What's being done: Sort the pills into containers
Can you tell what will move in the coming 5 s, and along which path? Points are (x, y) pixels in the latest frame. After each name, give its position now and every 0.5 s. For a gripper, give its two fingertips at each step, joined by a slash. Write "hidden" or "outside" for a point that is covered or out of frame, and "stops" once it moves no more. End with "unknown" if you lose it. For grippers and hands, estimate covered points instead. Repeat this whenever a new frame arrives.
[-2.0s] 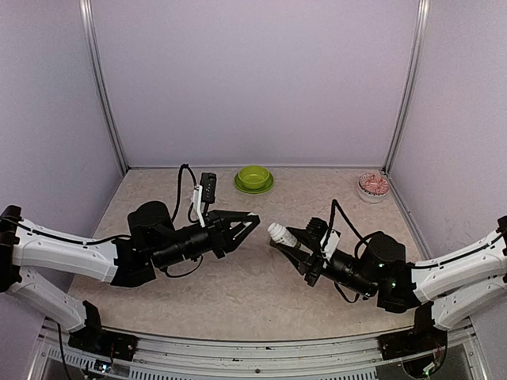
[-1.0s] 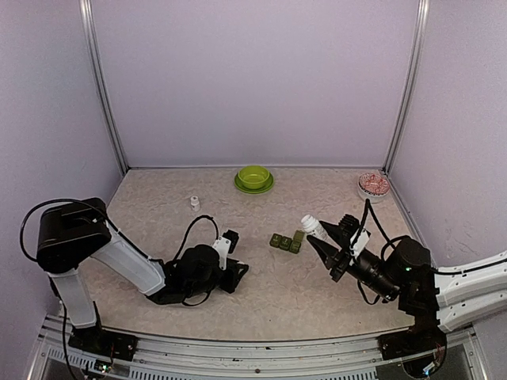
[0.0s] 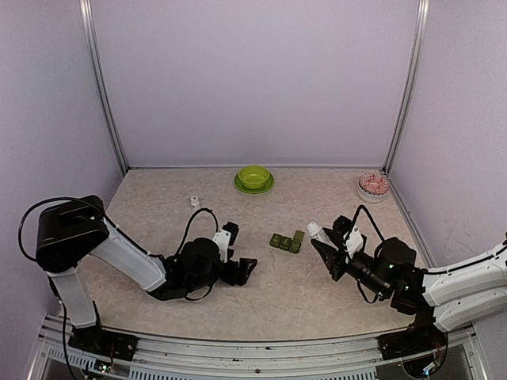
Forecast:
white pill bottle: (319, 235) (319, 236) (318, 240) (316, 243) (313, 244) (310, 243) (308, 244) (306, 245) stops
robot's left gripper: (233, 252)/(255, 262) (236, 228)/(263, 239) (237, 232)/(263, 245) (234, 231)/(258, 242) (232, 230)/(257, 240) stops
robot's right gripper: (314, 239)/(322, 231) (313, 239)/(322, 231) (312, 243)/(320, 236) (310, 248)/(318, 240) (308, 246)/(315, 239) (304, 245)/(311, 239) (303, 247)/(311, 240) (301, 249)/(308, 243) stops

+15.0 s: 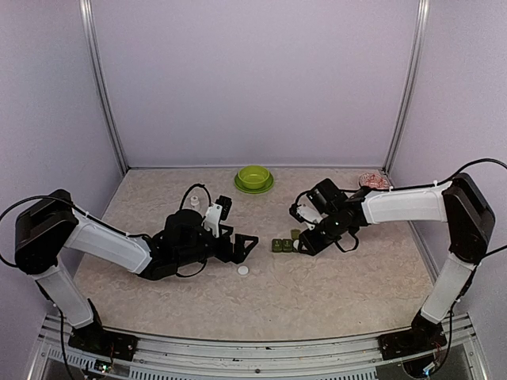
white pill bottle: (303, 241) (304, 240) (307, 240) (309, 239) (316, 236) (333, 215) (352, 198) (354, 199) (351, 204) (350, 206) (347, 207)
robot's left gripper: (233, 230)/(257, 239) (233, 230)/(257, 239) (233, 230)/(257, 239) (233, 230)/(257, 239) (233, 230)/(257, 239) (233, 230)/(257, 240) (230, 230)/(255, 239) (225, 256)/(252, 269) (225, 265)/(251, 277) (233, 266)/(252, 275) (239, 268)/(248, 272)
robot's right gripper: (301, 250)/(309, 245) (301, 248)/(309, 243) (304, 246)/(312, 241) (305, 244)/(312, 239) (310, 239)/(317, 233) (320, 225)/(328, 217) (341, 203)/(352, 193) (346, 207)/(357, 196) (344, 210)/(355, 200) (343, 212)/(354, 201) (340, 214)/(351, 203)

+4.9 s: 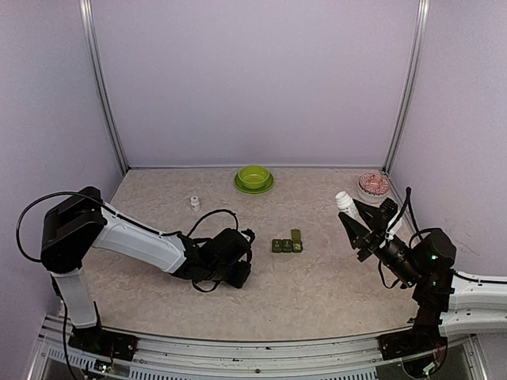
white pill bottle: (348, 207) (342, 217) (324, 277) (337, 285) (337, 285) (337, 285) (337, 285) (336, 285) (334, 288) (332, 285) (312, 262)
white bottle cap: hidden hidden (259, 244) (254, 241) (244, 245) (237, 248) (237, 251) (237, 254) (236, 253) (236, 252) (239, 245)
small white pill: hidden hidden (309, 272) (237, 276) (179, 289) (134, 297) (124, 297) (115, 297) stops
robot's left gripper: (238, 267)/(249, 273) (241, 268)/(248, 272) (256, 240)/(264, 244) (252, 240)/(260, 243) (239, 244)/(246, 247) (236, 244)/(242, 247) (235, 249)/(242, 251) (236, 251)/(242, 254) (235, 250)/(242, 253) (235, 249)/(242, 251) (238, 242)/(244, 245)
robot's right gripper: (340, 213)/(351, 203) (335, 218)/(346, 206) (324, 226)/(333, 213) (330, 220)/(341, 209) (308, 234)/(322, 222) (313, 266)/(327, 256) (324, 282)/(338, 272) (328, 289)/(341, 279) (328, 292)/(337, 284) (326, 287)/(333, 280) (304, 262)/(311, 254)

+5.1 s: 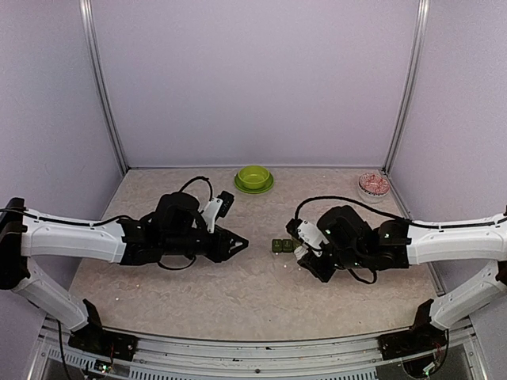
white pill bottle: (308, 258) (296, 250) (292, 248) (290, 247) (288, 247) (288, 248) (288, 251) (290, 257) (292, 263) (286, 257) (280, 250)
white bottle cap: (240, 244) (255, 236) (269, 236) (275, 237) (277, 238) (278, 239) (279, 243) (281, 250) (283, 256) (279, 251) (274, 243)
robot's left gripper: (240, 240)/(246, 243) (253, 233)/(259, 235) (270, 234)/(276, 236) (274, 234)/(281, 236) (276, 235)/(282, 237) (276, 237)/(283, 238) (278, 238)/(284, 241) (281, 244)/(286, 249) (281, 254)/(284, 261) (266, 249)/(274, 270) (254, 231)/(269, 247)
robot's right gripper: (300, 262)/(307, 253) (287, 255)/(293, 245) (281, 255)/(287, 244) (280, 250)/(287, 240) (278, 251)/(286, 240) (280, 252)/(287, 242) (282, 255)/(289, 245) (283, 263)/(289, 252) (282, 273)/(287, 262) (280, 266)/(285, 255) (273, 259)/(279, 249)

